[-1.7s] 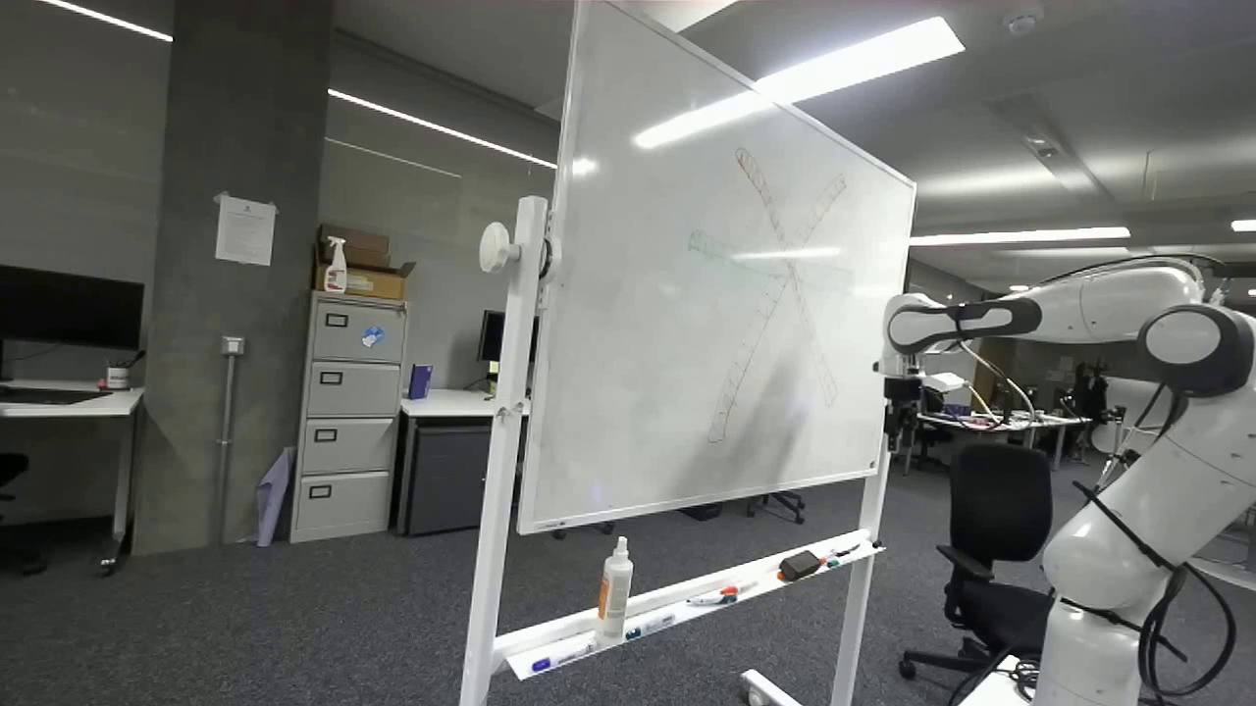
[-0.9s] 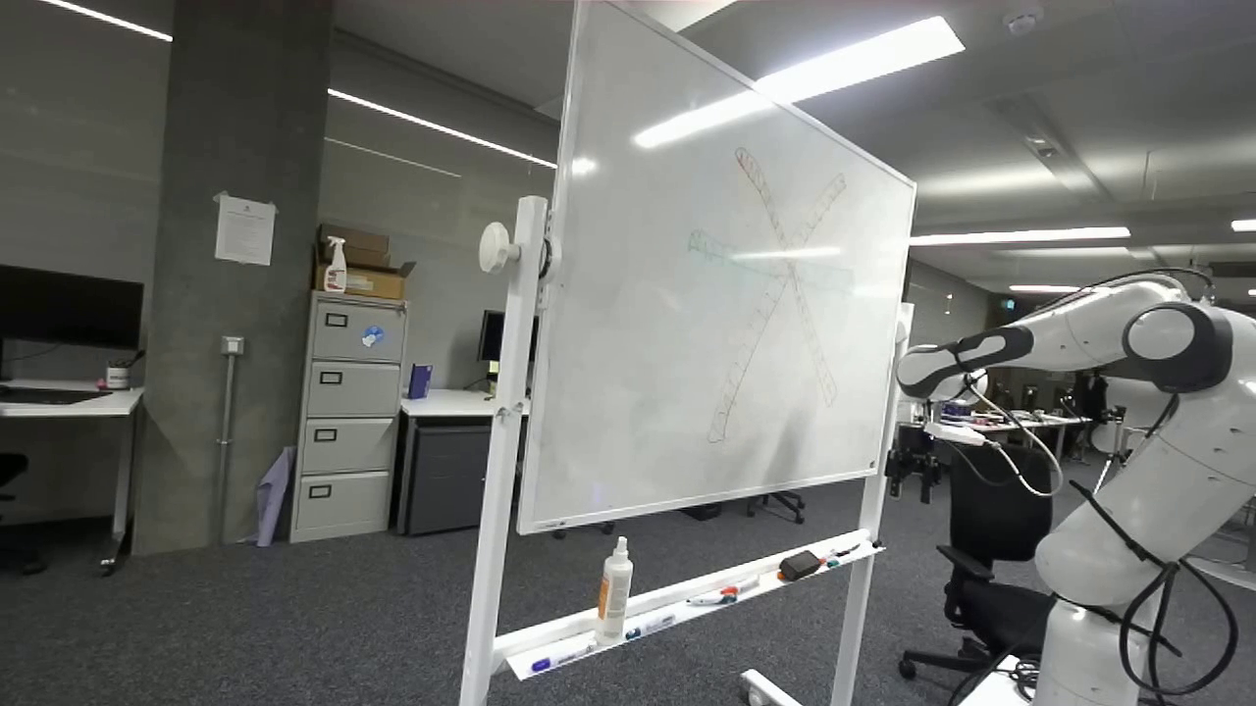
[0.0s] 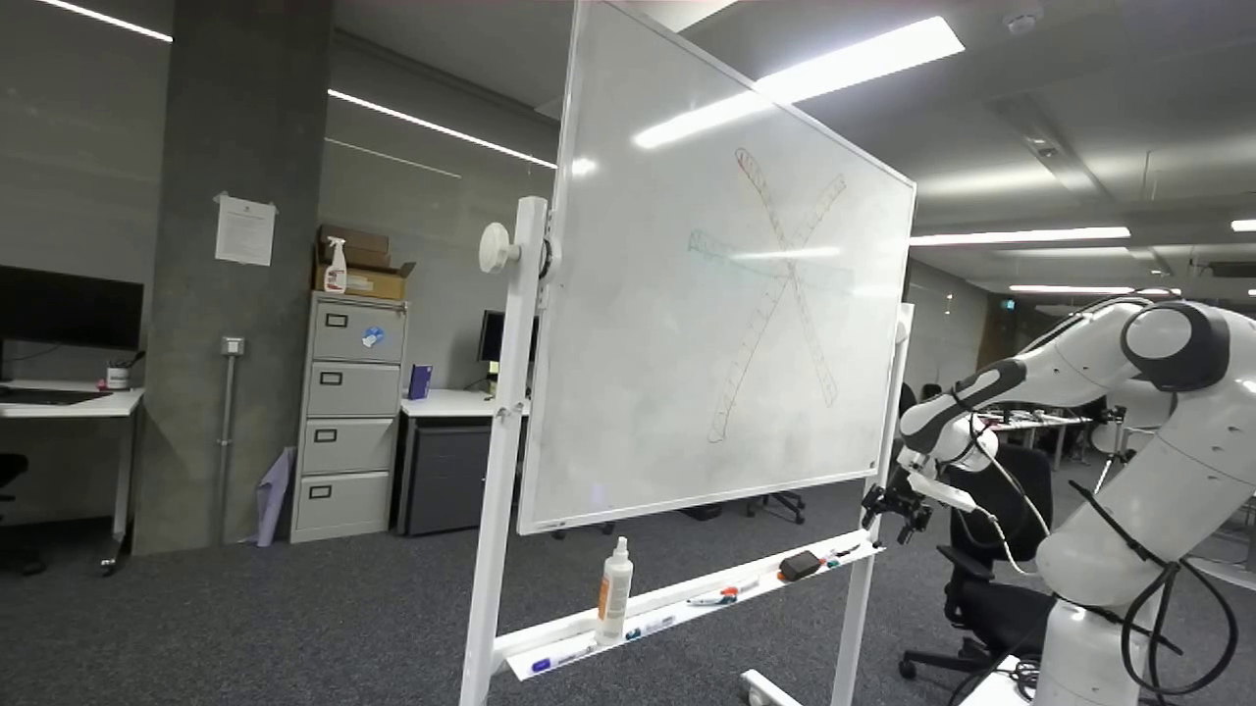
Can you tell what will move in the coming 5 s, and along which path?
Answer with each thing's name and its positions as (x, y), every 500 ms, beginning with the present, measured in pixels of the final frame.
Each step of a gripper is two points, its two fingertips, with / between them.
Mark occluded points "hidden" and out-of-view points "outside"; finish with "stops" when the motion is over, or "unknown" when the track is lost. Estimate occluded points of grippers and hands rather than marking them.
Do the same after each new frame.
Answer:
gripper: (899, 541)/(866, 529) (897, 541)/(864, 527) (876, 553)/(840, 533) (852, 557)/(821, 531) (847, 562)/(818, 536) (836, 569)/(808, 544) (829, 576)/(801, 550) (823, 574)/(796, 549) (814, 569)/(800, 557) (822, 573)/(796, 550) (811, 568)/(796, 554)

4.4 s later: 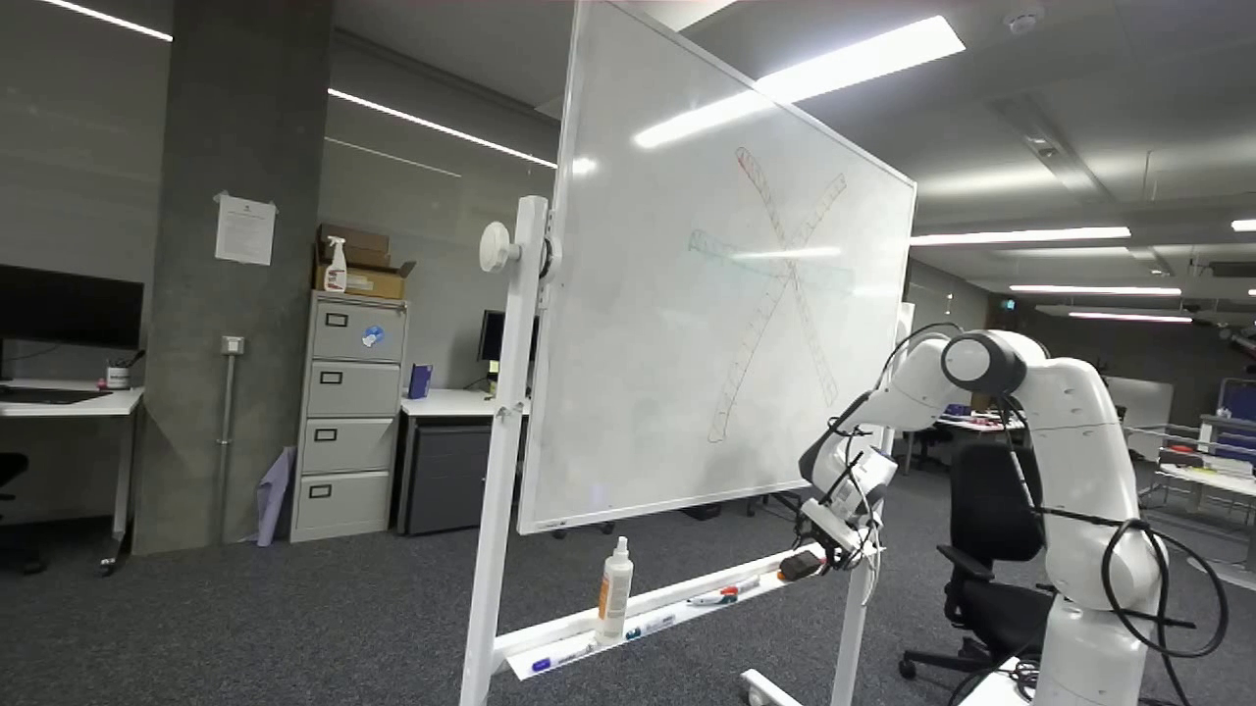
black whiteboard eraser: (799, 565) (796, 563) (794, 562) (794, 562) (799, 565) (799, 565) (799, 565) (801, 564) (813, 560) (848, 566) (872, 557)
gripper: (820, 573)/(796, 551) (812, 569)/(796, 554) (808, 565)/(797, 554) (819, 575)/(793, 551) (820, 575)/(793, 551) (817, 575)/(794, 554) (816, 576)/(794, 557) (811, 571)/(795, 557) (817, 566)/(800, 552) (860, 572)/(840, 561) (888, 573)/(866, 567)

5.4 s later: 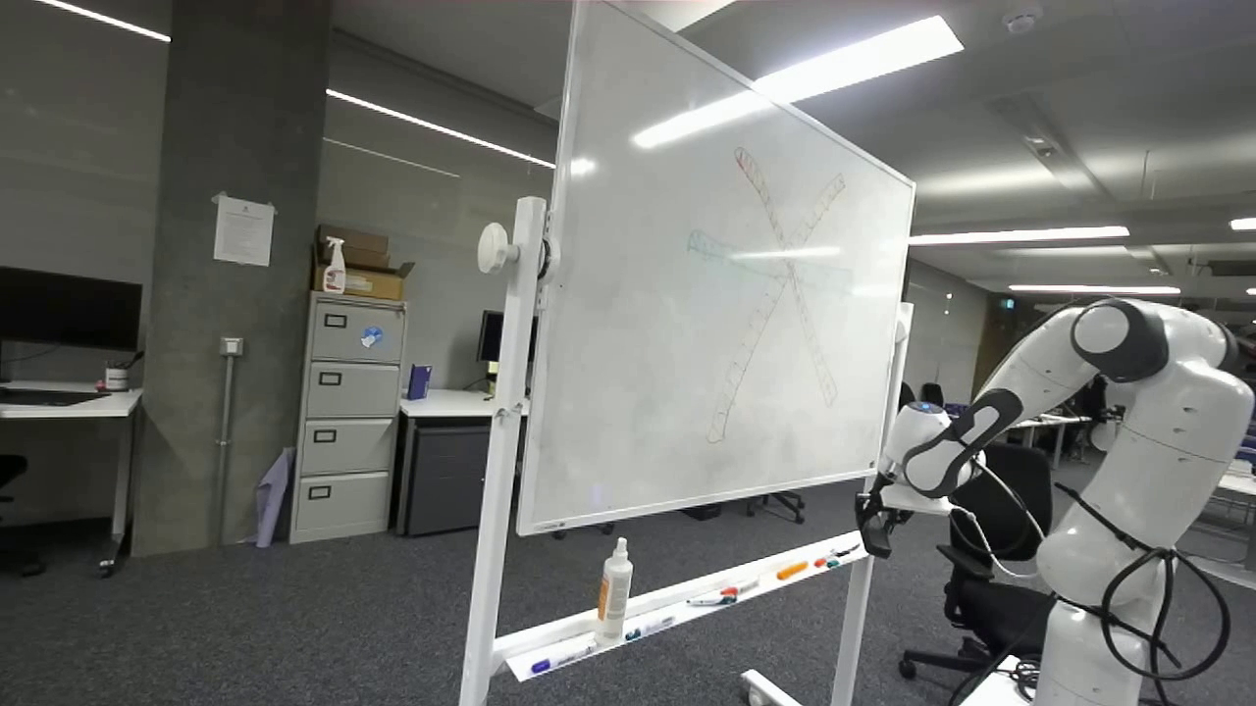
black whiteboard eraser: (871, 531) (866, 476) (869, 471) (869, 471) (869, 471) (871, 445) (868, 417) (857, 406) (852, 407) (842, 402) (837, 400)
gripper: (882, 532)/(861, 529) (875, 472)/(855, 471) (877, 468)/(857, 466) (877, 468)/(857, 466) (877, 468)/(857, 466) (883, 443)/(865, 441) (878, 416)/(862, 413) (864, 408)/(850, 403) (858, 407)/(845, 402) (848, 404)/(836, 398) (846, 403)/(834, 396)

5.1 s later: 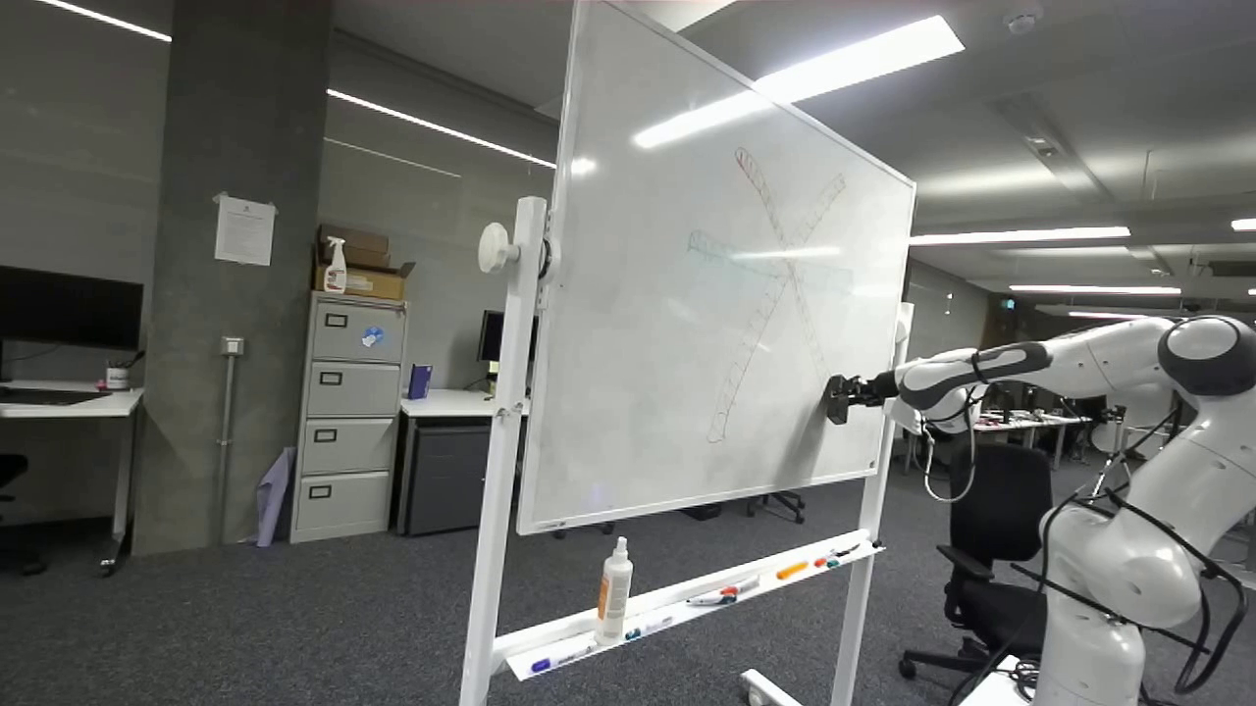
black whiteboard eraser: (836, 400) (832, 400) (831, 400) (831, 400) (830, 399) (827, 390) (825, 378) (824, 375) (829, 377) (835, 380) (839, 385)
gripper: (845, 401)/(833, 394) (842, 403)/(830, 395) (839, 403)/(828, 396) (839, 403)/(828, 396) (838, 401)/(826, 395) (835, 392)/(823, 387) (832, 378)/(821, 374) (832, 374)/(820, 370) (834, 375)/(822, 371) (838, 377)/(826, 373) (853, 385)/(839, 381)

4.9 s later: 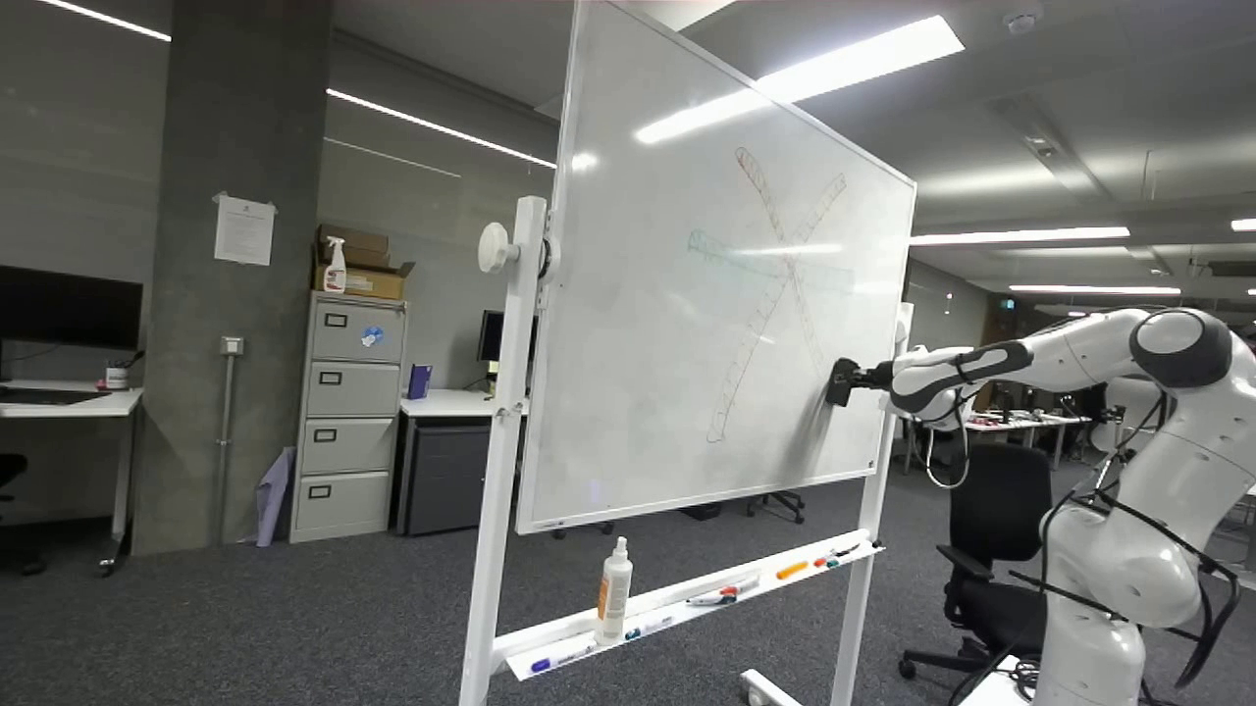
black whiteboard eraser: (840, 382) (837, 391) (833, 400) (829, 408) (820, 404) (820, 404) (831, 407) (841, 408) (837, 402) (822, 380) (807, 349)
gripper: (849, 383)/(836, 378) (846, 399)/(834, 395) (840, 409)/(827, 405) (836, 407)/(824, 404) (827, 404)/(816, 403) (828, 403)/(817, 401) (837, 407)/(826, 404) (850, 409)/(838, 405) (846, 404)/(834, 401) (828, 379)/(817, 377) (814, 349)/(803, 348)

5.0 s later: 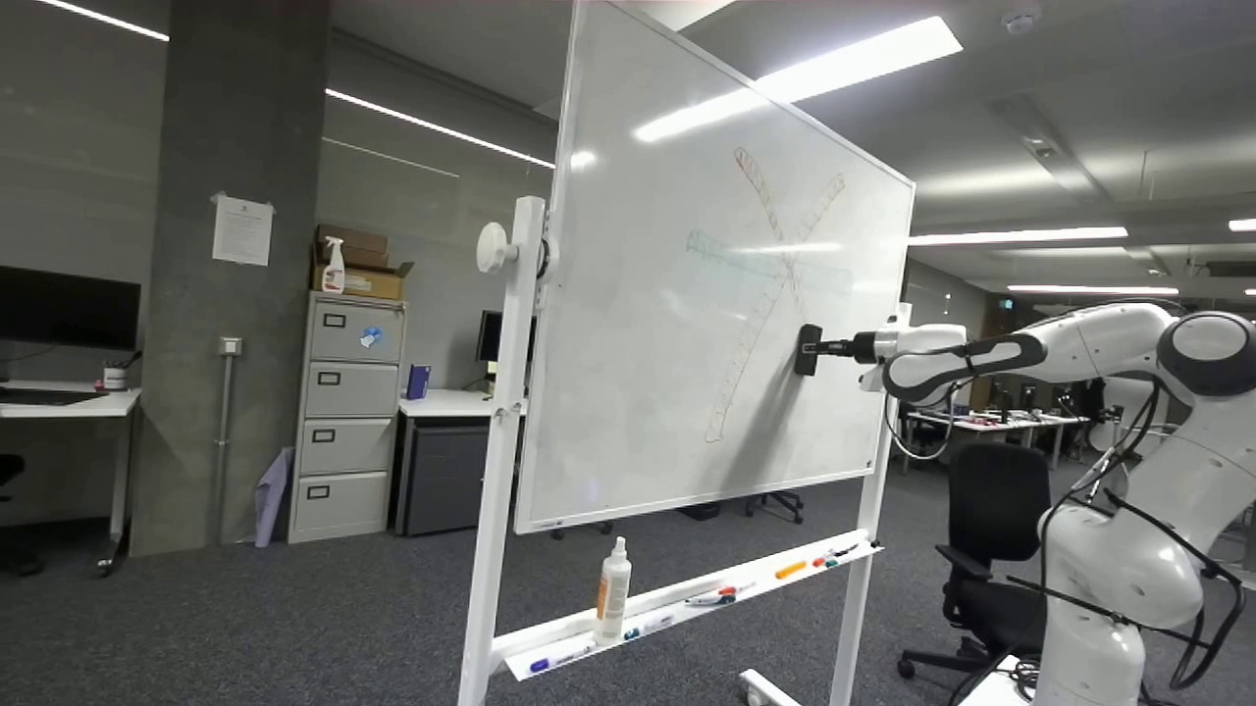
black whiteboard eraser: (807, 349) (812, 344) (821, 350) (820, 346) (817, 337) (813, 329) (810, 321) (817, 333) (822, 342) (812, 334) (796, 320)
gripper: (814, 349)/(803, 348) (819, 343)/(807, 340) (829, 353)/(817, 348) (828, 351)/(817, 345) (817, 327)/(805, 320) (810, 308)/(798, 302) (812, 312)/(799, 306) (825, 335)/(811, 328) (831, 345)/(817, 339) (829, 342)/(814, 336) (804, 318)/(790, 314)

